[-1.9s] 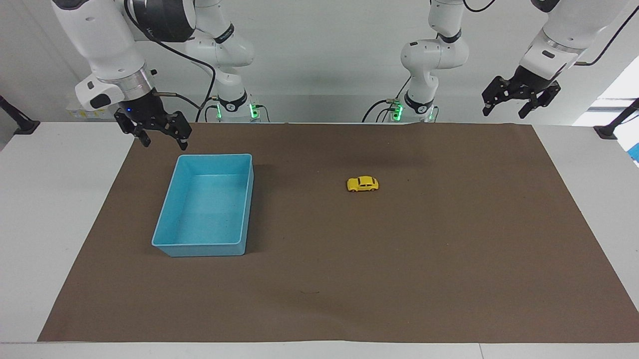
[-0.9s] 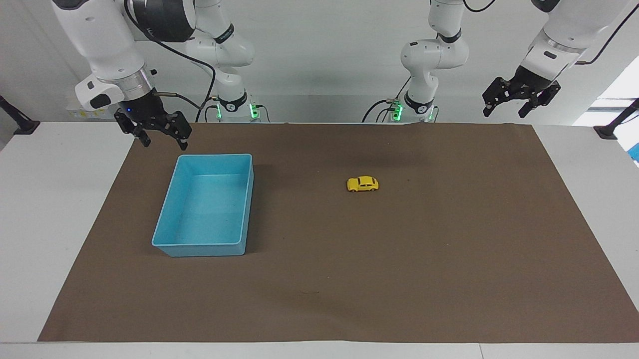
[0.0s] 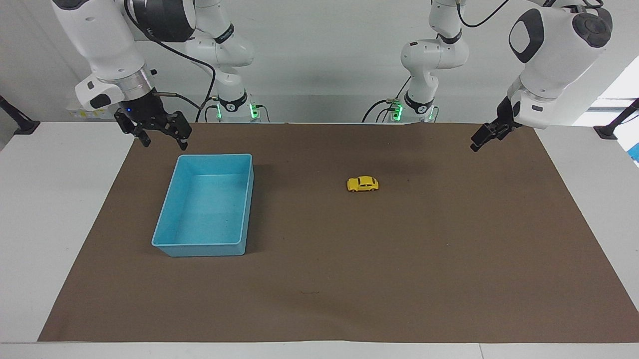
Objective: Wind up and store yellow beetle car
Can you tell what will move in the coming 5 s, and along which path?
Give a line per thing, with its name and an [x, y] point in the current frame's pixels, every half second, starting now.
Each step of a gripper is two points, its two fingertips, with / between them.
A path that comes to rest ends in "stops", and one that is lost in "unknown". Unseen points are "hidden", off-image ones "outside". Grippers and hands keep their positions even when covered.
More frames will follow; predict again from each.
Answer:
yellow beetle toy car: [362, 183] [362, 183] [362, 183] [362, 183] [362, 183] [362, 183] [362, 183] [362, 183] [365, 186] [379, 185] [394, 184]
robot's left gripper: [476, 148]/[500, 137] [478, 169]/[484, 148] [467, 173]/[456, 149] [437, 175]/[423, 151] [390, 195]/[376, 175] [370, 195]/[358, 175] [369, 197]/[357, 177] [370, 196]/[359, 176] [366, 189]/[362, 181] [380, 188]/[376, 180] [396, 188]/[392, 179]

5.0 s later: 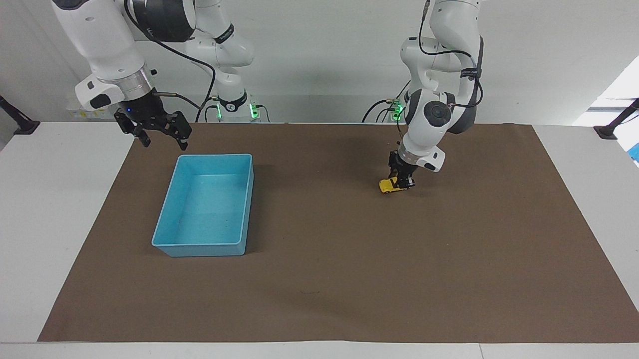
yellow beetle toy car: [394, 184] [399, 185] [377, 187] [301, 197] [273, 201] stops
robot's left gripper: [396, 188]/[392, 179] [402, 188]/[397, 179] [413, 184]/[402, 161] [424, 185]/[412, 162] [433, 195]/[435, 174] [437, 192]/[458, 181] [459, 187]/[487, 184] [482, 166]/[514, 167] [480, 141]/[514, 143] [480, 127]/[514, 129] [482, 127]/[517, 128]
robot's right gripper: [149, 144]/[183, 147] [149, 144]/[183, 147] [149, 144]/[183, 147] [149, 144]/[183, 147] [150, 144]/[185, 147] [167, 145]/[200, 149] [211, 158]/[237, 170] [242, 174]/[258, 193] [264, 184]/[267, 207] [274, 190]/[274, 213] [274, 197]/[275, 213]

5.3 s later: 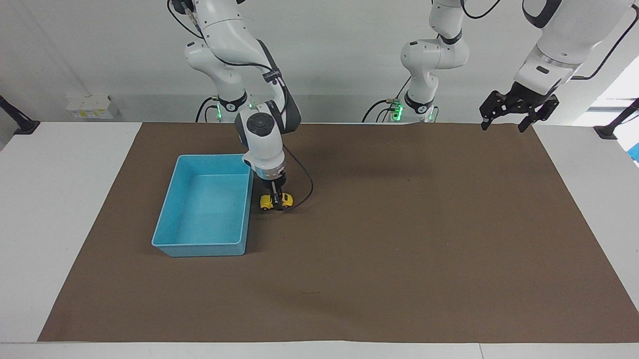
yellow beetle toy car: [277, 201] [278, 192] [274, 178] [259, 179] [229, 189] [214, 193] [213, 196] [215, 199] stops
robot's right gripper: [278, 197]/[279, 209] [279, 187]/[281, 199] [277, 173]/[278, 186] [263, 173]/[267, 185] [229, 182]/[239, 192] [212, 186]/[227, 190] [208, 190]/[223, 191] [209, 196]/[223, 196] [200, 196]/[227, 196] [176, 191]/[205, 192] [147, 164]/[179, 168]

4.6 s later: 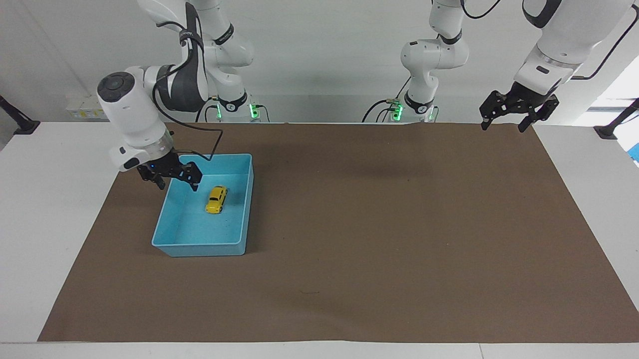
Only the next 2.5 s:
robot's right gripper: [164, 187]/[195, 189] [144, 150]/[176, 156] [138, 129]/[170, 136] stops

